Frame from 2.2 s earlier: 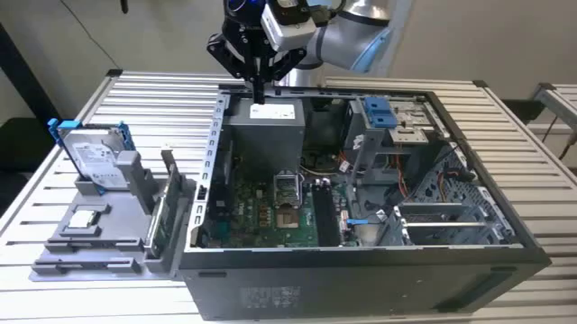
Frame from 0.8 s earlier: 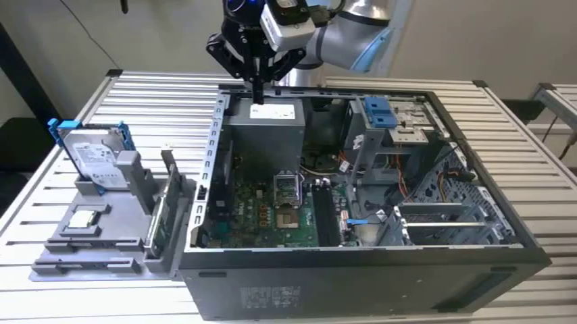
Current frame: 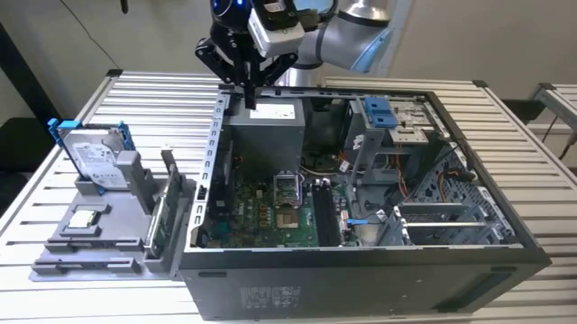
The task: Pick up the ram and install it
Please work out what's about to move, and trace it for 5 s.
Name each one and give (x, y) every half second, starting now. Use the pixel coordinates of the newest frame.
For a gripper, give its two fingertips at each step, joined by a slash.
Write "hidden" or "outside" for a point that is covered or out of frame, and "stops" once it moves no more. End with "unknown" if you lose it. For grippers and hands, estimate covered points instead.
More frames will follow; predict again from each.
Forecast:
gripper: (251, 107)/(251, 107) (243, 109)/(243, 109) (229, 111)/(229, 111) (215, 112)/(215, 112) (201, 113)/(201, 113) (186, 115)/(186, 115) (171, 116)/(171, 116) (157, 118)/(157, 118) (143, 121)/(143, 121) (131, 124)/(130, 124) (120, 127)/(119, 127)

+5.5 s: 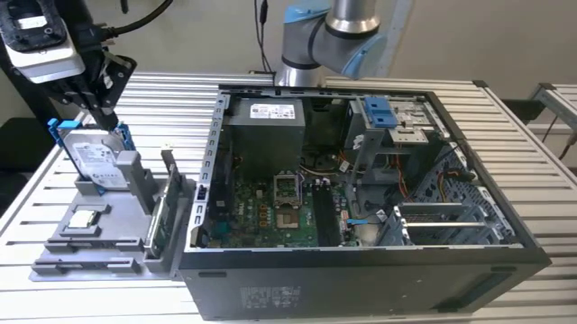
gripper: (110, 130)/(110, 130) (105, 131)/(105, 131) (99, 134)/(98, 134) (91, 142)/(91, 142) (84, 154)/(84, 154) (76, 159)/(76, 159) (66, 167)/(65, 167) (55, 174)/(55, 174) (46, 183)/(46, 182) (41, 190)/(41, 190) (41, 192)/(40, 192)

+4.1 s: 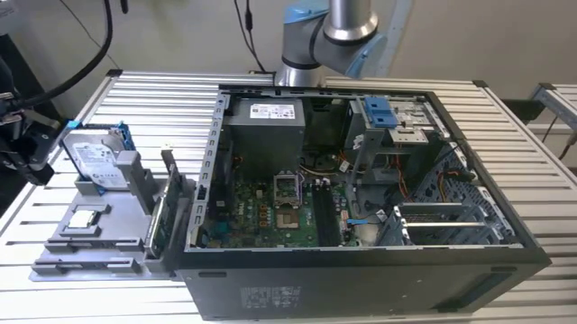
gripper: (45, 184)/(44, 184) (41, 190)/(41, 190) (41, 193)/(40, 193) stops

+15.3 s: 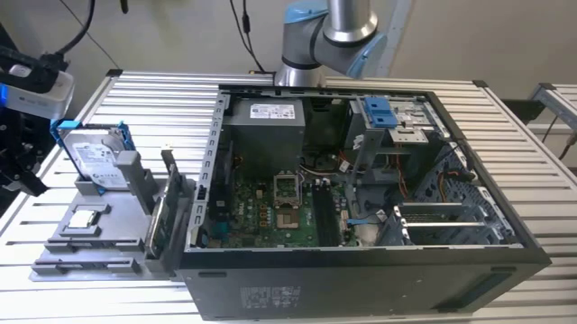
gripper: (38, 195)/(37, 196) (38, 196)/(38, 196) (39, 196)/(38, 196) (39, 196)/(38, 197) (40, 197)/(39, 197) (40, 197)/(39, 198) (40, 197)/(39, 198) (39, 197)/(39, 198) (43, 193)/(36, 203) (47, 186)/(30, 209) (49, 186)/(30, 213)

